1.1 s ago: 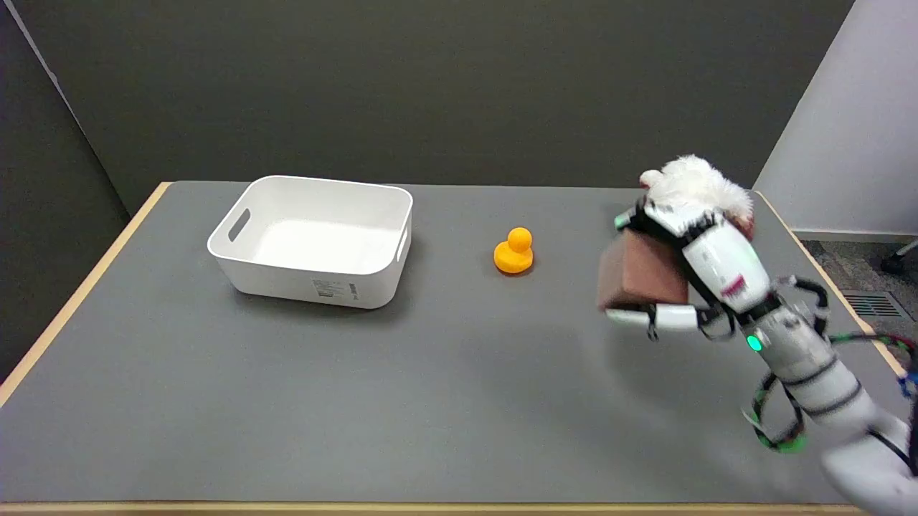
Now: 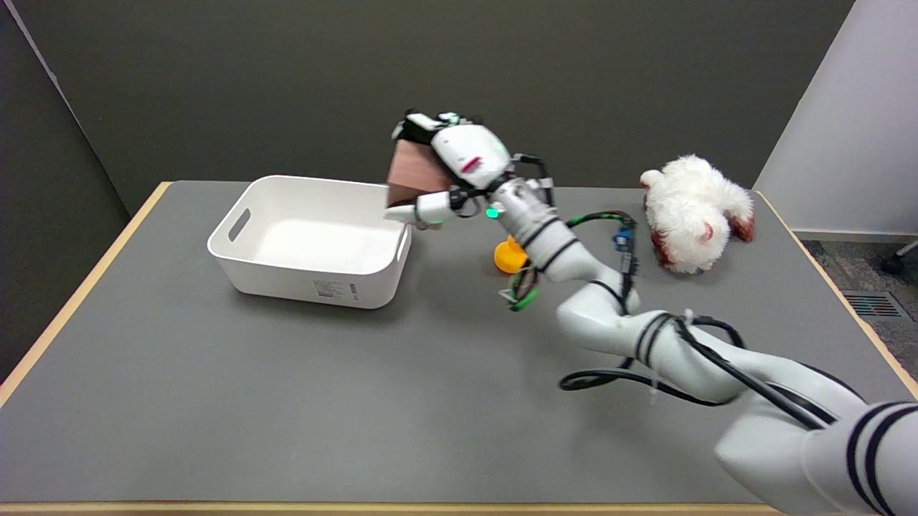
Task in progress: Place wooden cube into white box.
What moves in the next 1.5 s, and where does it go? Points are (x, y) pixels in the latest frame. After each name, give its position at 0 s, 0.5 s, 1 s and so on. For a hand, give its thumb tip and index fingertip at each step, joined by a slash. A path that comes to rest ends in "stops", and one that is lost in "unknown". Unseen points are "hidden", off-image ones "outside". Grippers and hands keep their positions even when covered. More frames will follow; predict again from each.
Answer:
reddish-brown wooden cube: (419, 173) (367, 197) (347, 230) (340, 258)
five-fingered robot hand: (387, 214)/(396, 135) (336, 228)/(343, 155) (320, 223)/(325, 157) (323, 206)/(324, 145)

